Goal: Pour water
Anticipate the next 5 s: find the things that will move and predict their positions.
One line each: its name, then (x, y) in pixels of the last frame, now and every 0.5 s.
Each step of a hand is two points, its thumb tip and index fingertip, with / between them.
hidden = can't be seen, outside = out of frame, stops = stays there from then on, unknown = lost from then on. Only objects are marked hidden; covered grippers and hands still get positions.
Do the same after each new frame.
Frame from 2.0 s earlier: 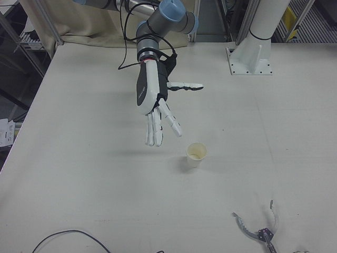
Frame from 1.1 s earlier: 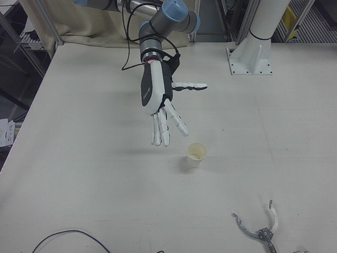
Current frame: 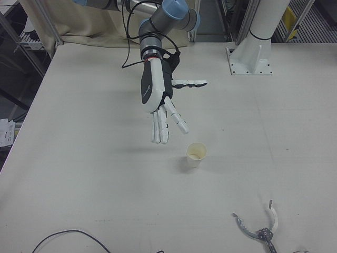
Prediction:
left robot hand: (207, 82)/(187, 132) (208, 85)/(189, 134) (209, 87)/(191, 135) (209, 90)/(192, 137) (209, 92)/(192, 139) (207, 96)/(189, 142) (204, 100)/(185, 145) (202, 105)/(183, 150) (204, 116)/(183, 162) (206, 120)/(185, 167) (208, 119)/(188, 167)

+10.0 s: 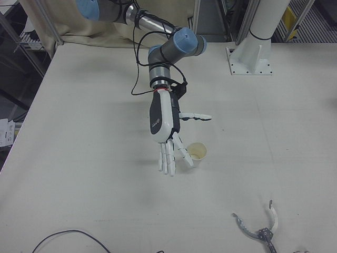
white paper cup: (196, 154) (196, 154) (196, 154) (196, 154) (196, 154) (196, 154) (196, 154) (197, 154) (198, 154) (200, 151) (204, 144)
left robot hand: (212, 118)/(192, 166) (205, 121)/(184, 171) (201, 125)/(178, 174) (199, 128)/(177, 174) (198, 131)/(176, 174) (200, 133)/(179, 175) (203, 140)/(183, 178) (207, 141)/(191, 174) (210, 141)/(199, 170) (211, 139)/(203, 164) (212, 133)/(205, 156)

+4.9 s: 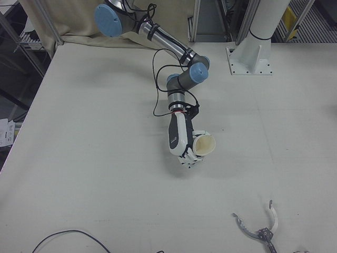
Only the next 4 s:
white paper cup: (202, 147) (219, 120) (237, 93) (254, 66) (261, 79) (267, 95) (274, 111) (268, 104) (262, 93)
gray-beige cup: hidden hidden hidden (305, 123) (301, 120) (297, 116) (292, 113) (307, 117) (324, 121)
left robot hand: (210, 135)/(202, 159) (228, 110)/(225, 132) (246, 86)/(248, 105) (263, 61)/(271, 79) (269, 73)/(277, 92) (274, 89)/(283, 107) (279, 104)/(288, 123) (275, 95)/(283, 116) (269, 83)/(277, 106)
right robot hand: outside outside outside (296, 113)/(292, 126) (292, 110)/(289, 123) (288, 107)/(285, 120) (284, 104)/(281, 116) (298, 107)/(296, 119) (315, 110)/(313, 123)

